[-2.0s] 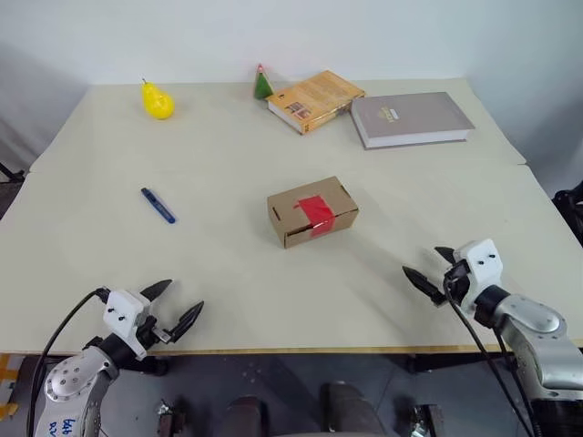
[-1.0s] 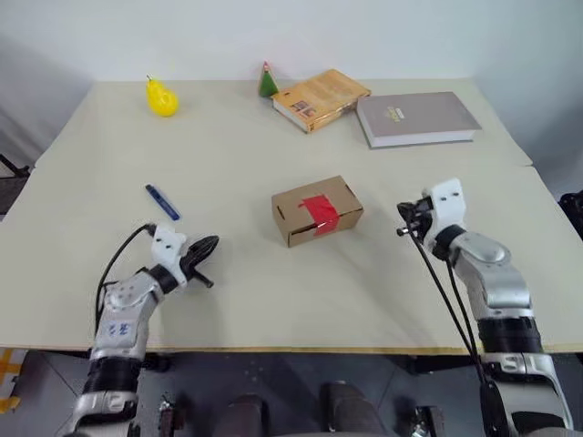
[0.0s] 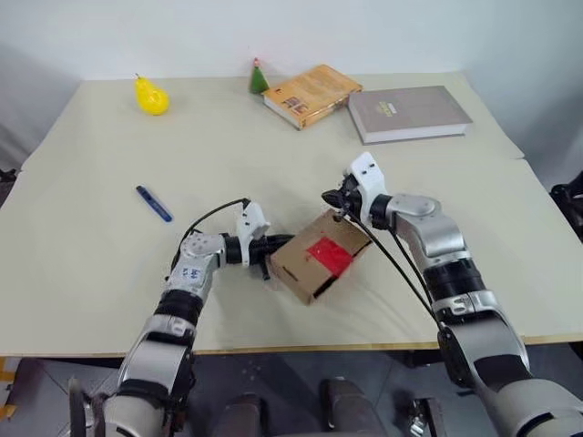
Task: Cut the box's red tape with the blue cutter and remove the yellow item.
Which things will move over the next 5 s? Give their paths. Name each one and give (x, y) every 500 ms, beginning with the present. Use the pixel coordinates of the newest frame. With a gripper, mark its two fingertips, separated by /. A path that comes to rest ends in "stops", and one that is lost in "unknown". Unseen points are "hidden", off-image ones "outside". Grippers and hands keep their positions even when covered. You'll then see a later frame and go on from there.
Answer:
cardboard box with red tape: (320, 257) (340, 268) (339, 263) (345, 253) (351, 247) (356, 248) (353, 249) (349, 250) (345, 249) stops
blue cutter: (154, 204) (169, 198) (169, 198) (169, 198) (169, 197) (173, 194) (175, 193) (177, 193) (172, 194) (169, 196) hidden
left gripper: (294, 236)/(295, 239) (280, 230)/(281, 233) (295, 236)/(295, 239) (311, 254)/(311, 257) (309, 243)/(309, 246) (297, 198)/(297, 201) (297, 201)/(297, 204) (297, 204)/(297, 207) (229, 204)/(248, 211) (152, 215)/(191, 223) (145, 202)/(187, 205)
right gripper: (322, 197)/(322, 194) (423, 167)/(424, 164) (403, 256)/(404, 253) (368, 226)/(369, 223) (372, 211)/(373, 209) (426, 273)/(428, 270) (424, 270)/(426, 267) (423, 268)/(424, 265) (409, 226)/(420, 212) (378, 198)/(400, 172) (366, 196)/(390, 167)

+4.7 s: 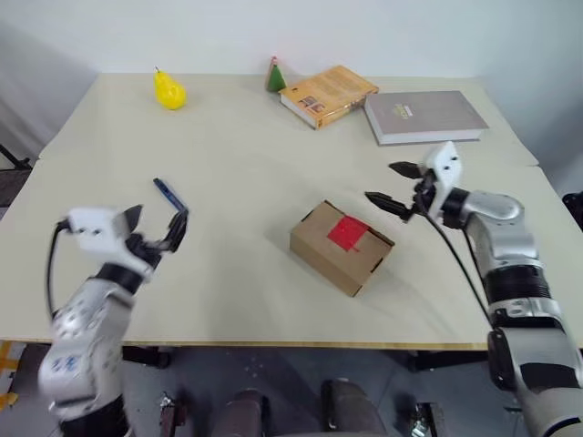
blue cutter: (170, 197) hidden hidden hidden hidden hidden (171, 224) (202, 268) (222, 297) (237, 300) (237, 301)
left gripper: (142, 204)/(187, 208) (148, 201)/(186, 203) (153, 198)/(186, 197) (157, 198)/(183, 196) (160, 201)/(175, 200) (160, 208)/(166, 208) (165, 232)/(169, 234) (192, 269)/(193, 276) (211, 293)/(211, 302) (226, 296)/(226, 306) (227, 296)/(226, 306)
right gripper: (364, 193)/(388, 165) (368, 197)/(392, 169) (371, 201)/(395, 172) (374, 203)/(398, 174) (376, 201)/(401, 172) (376, 197)/(401, 168) (361, 198)/(386, 165) (323, 219)/(337, 195) (284, 260)/(285, 256) (252, 297)/(252, 293) (256, 299)/(256, 295)

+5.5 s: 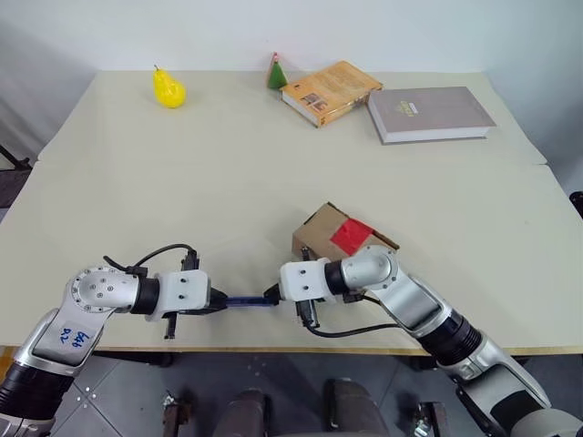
blue cutter: (238, 301) (236, 301) (236, 300) (231, 255) (245, 204) (273, 178) (277, 177) (290, 168) (328, 149) (378, 146) (403, 162)
left gripper: (228, 296)/(227, 307) (226, 296)/(225, 306) (227, 296)/(226, 306) (221, 254)/(223, 263) (233, 206)/(238, 214) (259, 180)/(264, 189) (260, 180)/(265, 190) (243, 174)/(258, 194) (214, 165)/(243, 202) (238, 179)/(255, 205) (291, 202)/(293, 207)
right gripper: (264, 297)/(264, 292) (252, 300)/(254, 296) (241, 300)/(243, 297) (259, 239)/(270, 220) (272, 190)/(286, 166) (267, 184)/(274, 174) (267, 182)/(268, 176) (281, 172)/(281, 166) (322, 154)/(321, 147) (373, 149)/(373, 141) (399, 165)/(399, 156)

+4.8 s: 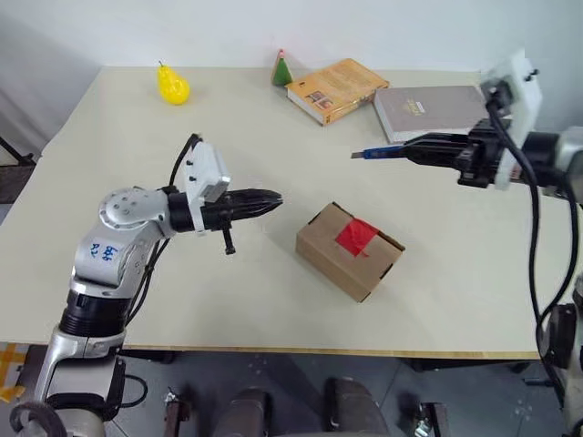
blue cutter: (407, 151) (397, 178) (387, 204) (389, 198) (391, 192) (393, 194) (391, 196) (389, 198) (390, 202) (397, 212) (408, 218)
left gripper: (281, 196)/(282, 201) (307, 212)/(308, 216) (334, 228)/(334, 231) stops
right gripper: (403, 154)/(403, 146) (393, 181)/(393, 173) (383, 208)/(383, 199) (383, 201)/(384, 193) (385, 196)/(386, 187) (387, 197)/(388, 188) (386, 199)/(386, 190) (384, 201)/(385, 192) (386, 205)/(387, 196) (393, 215)/(394, 206) (405, 220)/(406, 211)

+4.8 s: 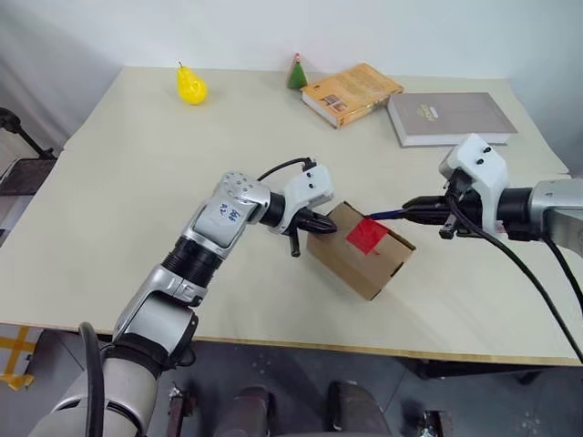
cardboard box with red tape: (360, 250) (360, 250) (360, 250) (360, 250) (360, 250) (357, 250) (359, 250) (340, 243) (322, 240) stops
blue cutter: (404, 214) (414, 223) (435, 232) (466, 190) (463, 232) (448, 243) (446, 247) (450, 249) stops
left gripper: (337, 228)/(336, 231) (337, 228)/(336, 231) (336, 228)/(335, 231) (337, 228)/(337, 231) (339, 225)/(339, 229) (323, 220)/(323, 224) (317, 251)/(316, 255) (310, 245)/(309, 249) (298, 230)/(297, 234) (290, 211)/(290, 215) (313, 208)/(313, 211)
right gripper: (402, 216)/(403, 207) (409, 226)/(410, 217) (430, 235)/(431, 225) (469, 193)/(472, 184) (463, 236)/(466, 229) (457, 217)/(482, 207) (412, 220)/(427, 213) (367, 240)/(368, 236) (352, 245)/(352, 241) (366, 223)/(373, 211) (361, 222)/(382, 192)

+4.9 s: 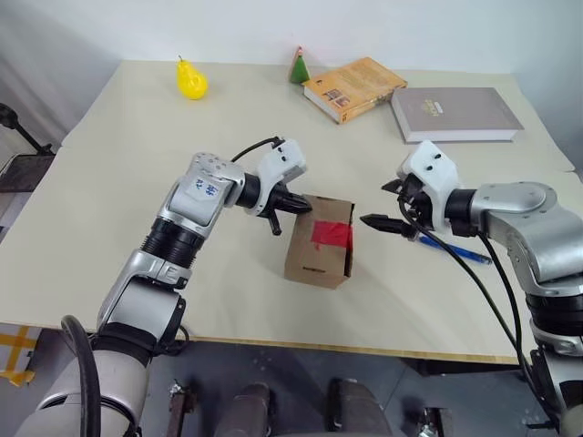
cardboard box with red tape: (320, 241) (322, 242) (324, 243) (324, 243) (321, 244) (320, 244) (328, 239) (342, 220) (352, 208) stops
left gripper: (312, 207)/(312, 210) (316, 211)/(316, 215) (321, 216)/(321, 219) (322, 218)/(322, 222) (320, 220)/(320, 223) (320, 220)/(320, 224) (321, 216)/(321, 220) (323, 203)/(323, 206) (320, 195)/(320, 197) (333, 194)/(333, 197) (347, 199)/(346, 202)
right gripper: (360, 218)/(381, 188) (366, 238)/(387, 212) (371, 259)/(394, 236) (358, 258)/(370, 249) (343, 254)/(343, 251) (338, 260)/(338, 256) (343, 250)/(343, 247) (360, 218)/(360, 215) (368, 200)/(369, 197) (360, 194)/(361, 191) (356, 187)/(357, 183)

